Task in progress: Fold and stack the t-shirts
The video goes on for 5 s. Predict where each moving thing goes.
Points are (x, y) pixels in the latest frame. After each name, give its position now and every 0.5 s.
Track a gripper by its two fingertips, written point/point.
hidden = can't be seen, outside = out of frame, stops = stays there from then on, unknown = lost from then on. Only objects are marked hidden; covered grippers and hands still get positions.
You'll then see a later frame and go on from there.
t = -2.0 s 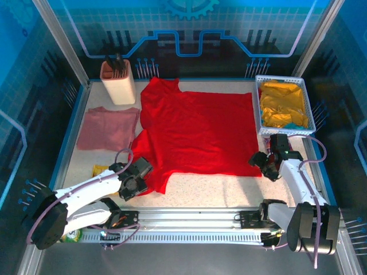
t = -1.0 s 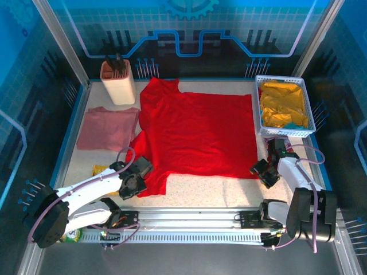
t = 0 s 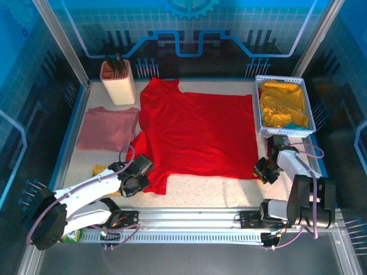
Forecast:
red t-shirt with bear print: (190, 136) (195, 128) (199, 119) (197, 129) (189, 151) (191, 167) (191, 165) (192, 160) (192, 162) (192, 169) (192, 173)
robot's left gripper: (140, 187)/(140, 187) (141, 185)/(141, 185) (145, 131)/(145, 131) (113, 99)/(114, 99) (67, 78)/(68, 78) (126, 73)/(127, 73) (140, 94)/(140, 94) (143, 86)/(143, 86) (145, 89)/(145, 89) (137, 119)/(137, 119) (133, 142)/(134, 142)
robot's right gripper: (256, 176)/(259, 179) (255, 165)/(255, 165) (270, 124)/(270, 124) (291, 104)/(291, 104) (330, 103)/(330, 103) (279, 111)/(279, 112) (258, 123)/(258, 123) (263, 111)/(263, 111) (261, 113)/(261, 113) (261, 137)/(261, 137) (260, 146)/(260, 146)

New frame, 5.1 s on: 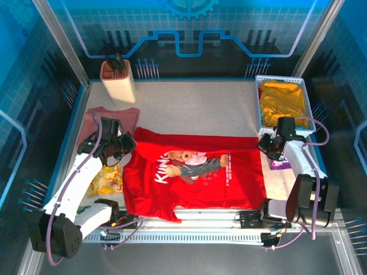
robot's left gripper: (133, 145)/(134, 145) (133, 154)/(134, 154) (133, 165)/(133, 164) (134, 165)/(142, 162) (155, 171)/(161, 172) (156, 170)/(163, 171) (155, 168)/(156, 168) (150, 164)/(150, 164) (139, 164)/(145, 164) (148, 168)/(157, 168) (151, 170)/(158, 170)
robot's right gripper: (261, 148)/(261, 148) (259, 158)/(259, 158) (259, 161)/(259, 161) (251, 155)/(265, 164) (248, 151)/(263, 161) stops

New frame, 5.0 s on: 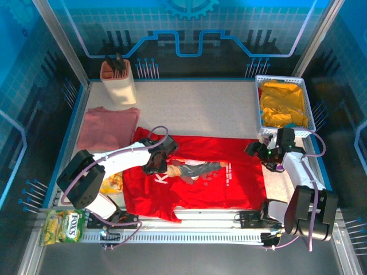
red t-shirt with bear print: (192, 174) (192, 174) (192, 174) (192, 174) (192, 174) (193, 173) (197, 172) (201, 172) stops
robot's left gripper: (151, 170)/(158, 170) (156, 169)/(157, 169) (161, 170)/(161, 170) (154, 175)/(163, 176) (138, 144)/(151, 142) (129, 133)/(137, 131) (135, 126)/(144, 124) (147, 125)/(154, 126) (147, 129)/(150, 129) (139, 132)/(140, 132) (130, 124)/(136, 123)
robot's right gripper: (248, 152)/(261, 162) (247, 152)/(261, 163) (247, 153)/(261, 164) (249, 150)/(263, 160) (242, 143)/(256, 152) (238, 149)/(253, 156) (248, 147)/(263, 155) (249, 146)/(264, 155) stops

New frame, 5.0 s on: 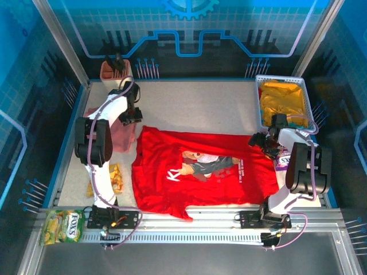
robot's left gripper: (129, 124)/(136, 123) (131, 134)/(139, 132) (143, 164)/(152, 161) (143, 174)/(151, 172) (145, 172)/(148, 171) (141, 172)/(150, 170) (142, 172)/(149, 170) stops

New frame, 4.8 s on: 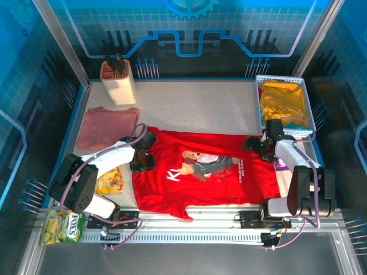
robot's left gripper: (144, 170)/(149, 169) (146, 169)/(148, 169) (146, 169)/(146, 169) (142, 174)/(142, 173) (135, 180)/(145, 177) (139, 134)/(145, 133) (144, 128)/(151, 127) (146, 131)/(151, 131) (145, 132)/(146, 132) (133, 132)/(136, 131) (131, 133)/(134, 132)
robot's right gripper: (246, 148)/(262, 156) (246, 148)/(261, 157) (245, 149)/(261, 157) (246, 151)/(262, 159) (247, 150)/(263, 158) (248, 141)/(264, 149) (245, 141)/(261, 149) (245, 141)/(261, 149) (247, 141)/(263, 148) (249, 141)/(264, 148) (252, 141)/(266, 148)

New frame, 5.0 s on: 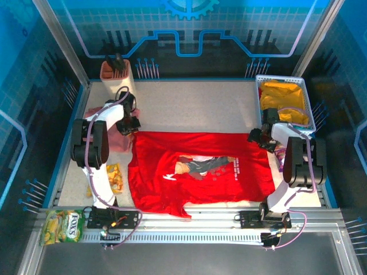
robot's left gripper: (131, 133)/(134, 132) (134, 130)/(135, 130) (136, 128)/(136, 127) (137, 130)/(137, 130) (136, 130)/(137, 129) (133, 128)/(141, 124) (147, 170)/(154, 168) (149, 179)/(154, 178) (150, 178)/(150, 178) (146, 179)/(146, 179) (140, 185)/(149, 182)
robot's right gripper: (252, 141)/(266, 148) (255, 144)/(269, 151) (253, 140)/(267, 147) (238, 144)/(252, 148) (248, 143)/(261, 149) (248, 143)/(261, 149) (246, 145)/(261, 151) stops

